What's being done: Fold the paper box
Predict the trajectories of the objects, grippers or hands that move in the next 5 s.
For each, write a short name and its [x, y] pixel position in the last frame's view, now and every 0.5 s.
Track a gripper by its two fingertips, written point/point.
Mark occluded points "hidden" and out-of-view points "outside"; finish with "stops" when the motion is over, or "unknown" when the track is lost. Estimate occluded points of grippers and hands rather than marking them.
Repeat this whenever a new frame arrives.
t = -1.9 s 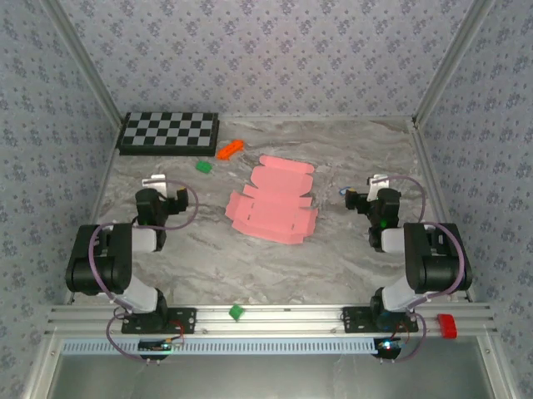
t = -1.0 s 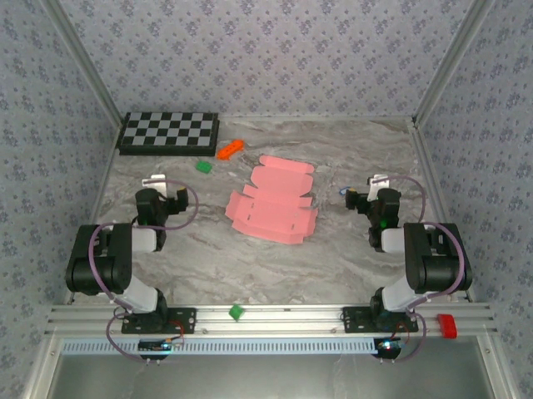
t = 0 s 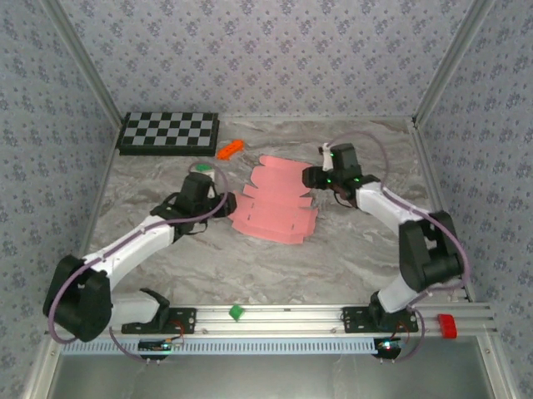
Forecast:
pink paper box blank: [275, 202] [275, 202] [275, 201] [270, 204] [268, 207] [268, 208] [275, 206] [274, 209] [270, 213] [267, 217] [266, 216]
robot's left gripper: [217, 202]/[231, 200] [257, 214]/[257, 214] [253, 219]/[254, 219] [239, 206]/[244, 205] [237, 200]/[251, 200] [243, 219]/[246, 218] [246, 213]/[250, 212] [253, 195]/[261, 195] [259, 194]/[269, 195] [246, 171]/[262, 171] [242, 177]/[260, 176]
robot's right gripper: [307, 175]/[323, 174] [292, 179]/[292, 179] [292, 187]/[292, 187] [291, 205]/[292, 205] [279, 212]/[282, 211] [287, 194]/[287, 194] [297, 210]/[298, 209] [279, 231]/[280, 231] [271, 227]/[273, 226] [278, 197]/[278, 197] [276, 203]/[276, 203]

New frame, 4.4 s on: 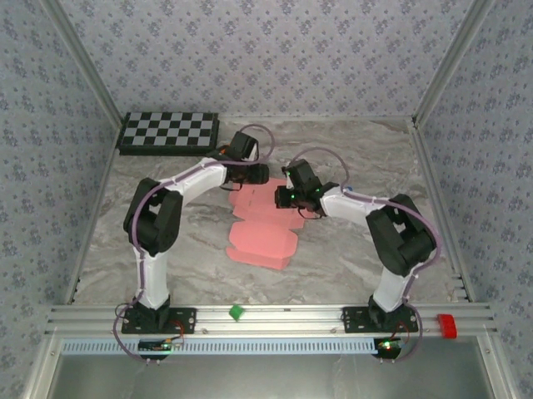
robot's left gripper: [248, 176]/[263, 176] [243, 176]/[260, 175] [243, 176]/[259, 175] [248, 176]/[263, 175] [255, 176]/[266, 176] [252, 176]/[267, 176] [224, 182]/[243, 180] [223, 203]/[239, 200] [229, 201]/[243, 198] [233, 203]/[246, 201] [241, 207]/[254, 205]

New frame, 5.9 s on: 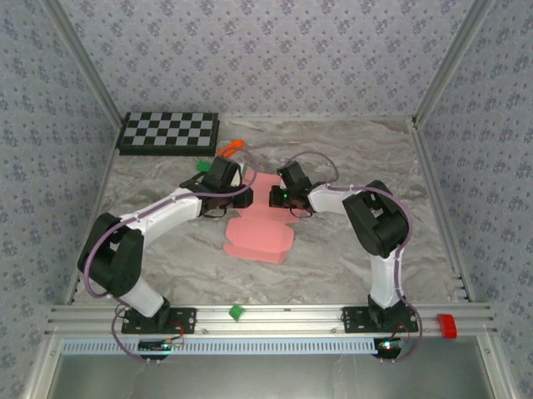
pink paper box blank: [266, 214] [266, 216] [267, 217] [268, 217] [268, 217] [268, 217] [268, 217] [268, 217] [268, 217] [269, 205] [270, 196]
robot's left gripper: [241, 196]/[248, 197] [253, 217]/[253, 217] [253, 219]/[253, 219] [253, 218]/[253, 218] [253, 218]/[253, 218] [253, 219]/[253, 219] [253, 219]/[253, 219] [253, 218]/[253, 218] [253, 218]/[253, 218] [243, 218]/[248, 218] [238, 224]/[239, 223]
robot's right gripper: [273, 199]/[273, 199] [274, 202]/[275, 202] [281, 204]/[283, 204] [286, 171]/[299, 168] [288, 177]/[298, 174] [288, 181]/[297, 178] [287, 185]/[294, 182] [285, 187]/[290, 185] [286, 187]/[287, 186] [288, 173]/[288, 173] [283, 166]/[283, 166]

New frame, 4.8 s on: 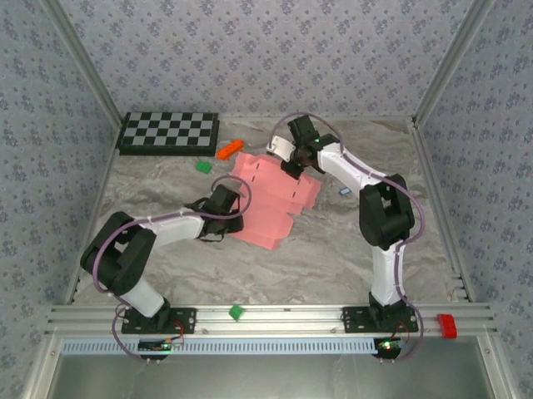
robot's left gripper: [234, 223]/[239, 222] [242, 221]/[243, 221] [247, 222]/[248, 221] [250, 220]/[251, 220] [239, 216]/[248, 214] [192, 203]/[207, 199] [196, 191]/[213, 188] [209, 187]/[226, 185] [223, 184]/[237, 184] [230, 186]/[242, 187] [234, 187]/[245, 188]
robot's right gripper: [286, 166]/[286, 165] [281, 165]/[281, 165] [278, 169]/[278, 169] [276, 173]/[276, 173] [275, 173]/[275, 173] stops

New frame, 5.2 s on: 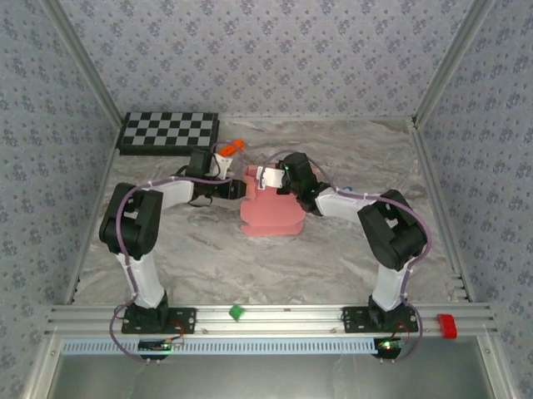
pink paper box blank: [275, 199] [275, 199] [274, 200] [274, 201] [273, 201] [272, 202] [270, 203] [269, 203] [265, 203] stops
robot's left gripper: [235, 189]/[246, 190] [242, 184]/[253, 186] [247, 183]/[257, 185] [248, 180]/[256, 181] [249, 180]/[254, 181] [249, 180]/[254, 182] [249, 182]/[252, 183] [248, 182]/[250, 182] [241, 182]/[242, 182] [235, 186]/[237, 186] [235, 187]/[236, 187]
robot's right gripper: [276, 169]/[276, 169] [276, 169]/[276, 169] [277, 169]/[277, 169] [276, 170]/[276, 170] [276, 170]/[276, 170] [276, 171]/[276, 171] [274, 173]/[274, 173] [271, 180]/[274, 165] [273, 161]/[288, 144] [287, 161]/[300, 156] [293, 164]/[295, 163]

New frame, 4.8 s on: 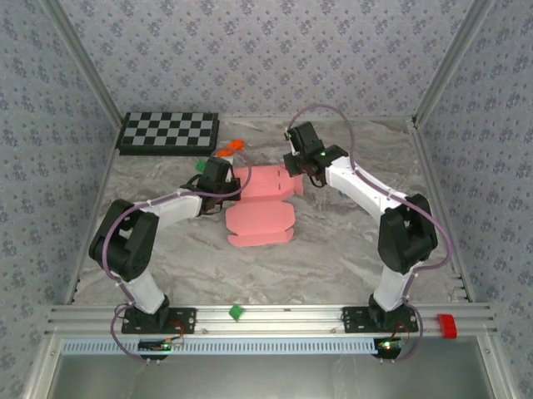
robot's right gripper: [294, 161]/[297, 160] [292, 168]/[294, 167] [288, 170]/[289, 169] [279, 170]/[280, 170] [277, 172]/[278, 172] [294, 178]/[294, 178] [296, 182]/[296, 182] [284, 179]/[285, 179] [274, 180]/[275, 180] [276, 174]/[281, 174] [293, 166]/[301, 164]

